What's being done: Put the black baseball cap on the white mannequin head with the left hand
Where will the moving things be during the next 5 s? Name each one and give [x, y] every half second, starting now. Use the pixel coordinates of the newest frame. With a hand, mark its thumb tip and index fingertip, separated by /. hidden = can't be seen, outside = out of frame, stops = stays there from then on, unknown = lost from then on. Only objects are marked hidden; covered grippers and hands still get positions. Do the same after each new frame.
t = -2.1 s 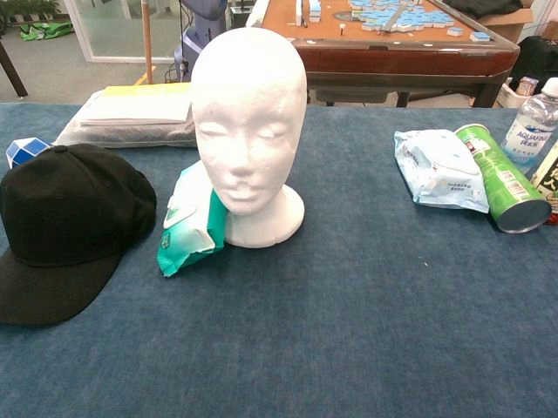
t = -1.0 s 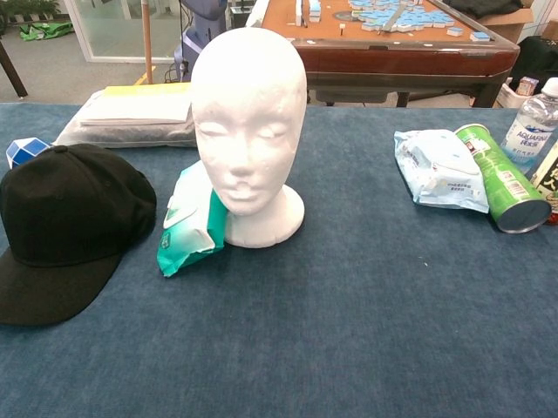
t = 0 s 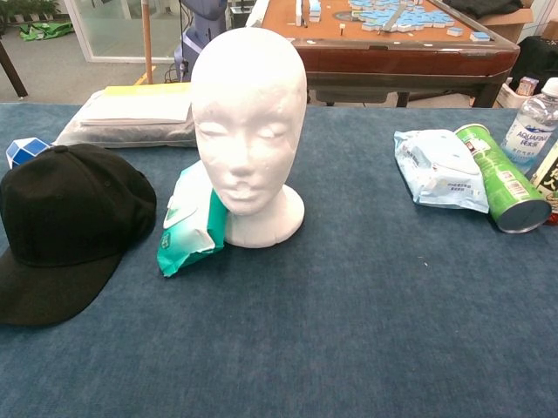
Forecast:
black baseball cap: [68, 228] [68, 228] [68, 228] [68, 228] [70, 225] [75, 217] [82, 200] [86, 185] [86, 175] [84, 165] [78, 151]
left robot hand: outside outside outside [0, 320]/[1, 289] [4, 315]/[5, 282] [11, 302]/[13, 265] [24, 274]/[23, 231] [30, 249]/[19, 219] [24, 230]/[16, 215] [19, 215]/[12, 204] [17, 202]/[7, 192]

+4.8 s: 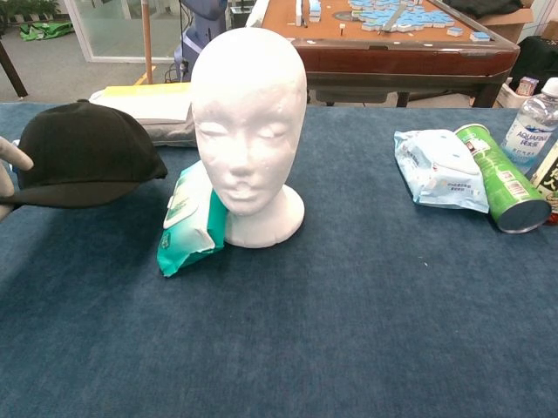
black baseball cap: [83, 157] [70, 142] [77, 129] [85, 71] [103, 43] [150, 23] [210, 28] [237, 56] [248, 86] [244, 101] [246, 98]
left robot hand: [17, 202]/[7, 192] outside outside outside outside outside [192, 0]/[194, 0] [207, 62]/[207, 51] [212, 131]/[211, 114] [195, 169]/[205, 130] [155, 200]/[197, 71]

